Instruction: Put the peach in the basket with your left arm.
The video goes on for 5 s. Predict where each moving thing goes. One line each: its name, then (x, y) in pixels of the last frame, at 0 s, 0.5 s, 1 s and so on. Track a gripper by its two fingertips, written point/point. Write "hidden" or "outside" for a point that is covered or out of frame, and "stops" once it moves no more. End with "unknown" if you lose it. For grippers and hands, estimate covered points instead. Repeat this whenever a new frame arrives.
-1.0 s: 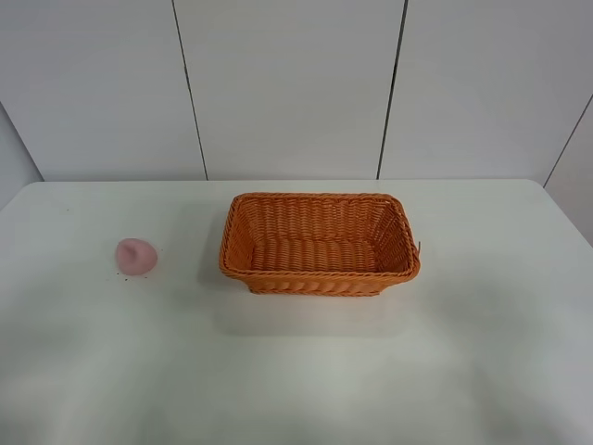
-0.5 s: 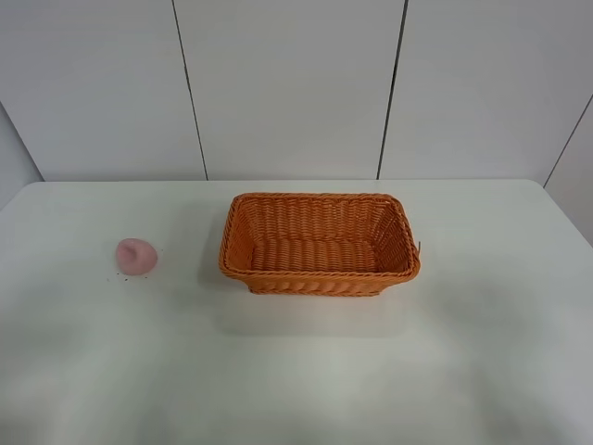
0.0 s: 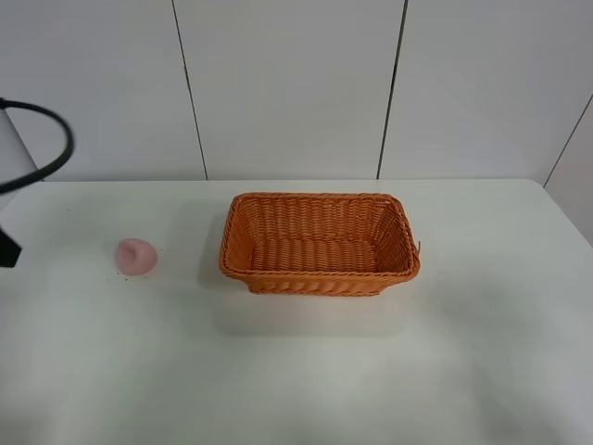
pink peach: (136, 257) (136, 257) (136, 257) (134, 251) (128, 232) (123, 187) (241, 194) (298, 246) (302, 255) stops
black robot gripper: (0, 263)/(13, 267) (60, 216)/(114, 219) (105, 241)/(150, 241) (117, 250)/(153, 252) (117, 227)/(135, 233) (112, 179)/(129, 187) (230, 187)/(245, 195) (294, 241)/(303, 249) (274, 219)/(298, 229) (245, 186)/(287, 198) (194, 181)/(239, 189)

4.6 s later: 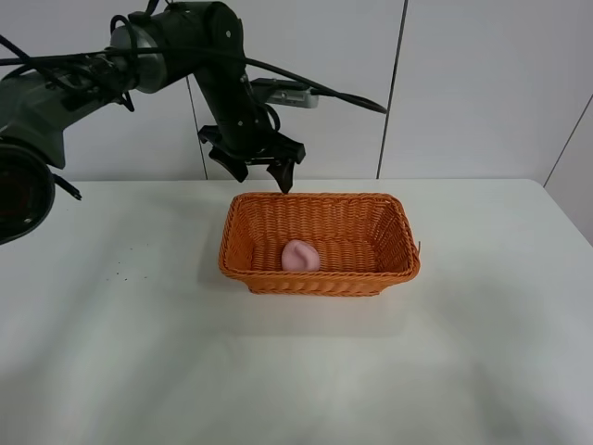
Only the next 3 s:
black robot gripper: (242, 182)/(285, 194) (187, 181)/(233, 189) (133, 180)/(181, 184) (67, 188)/(120, 190) (0, 216)/(64, 220) outside outside

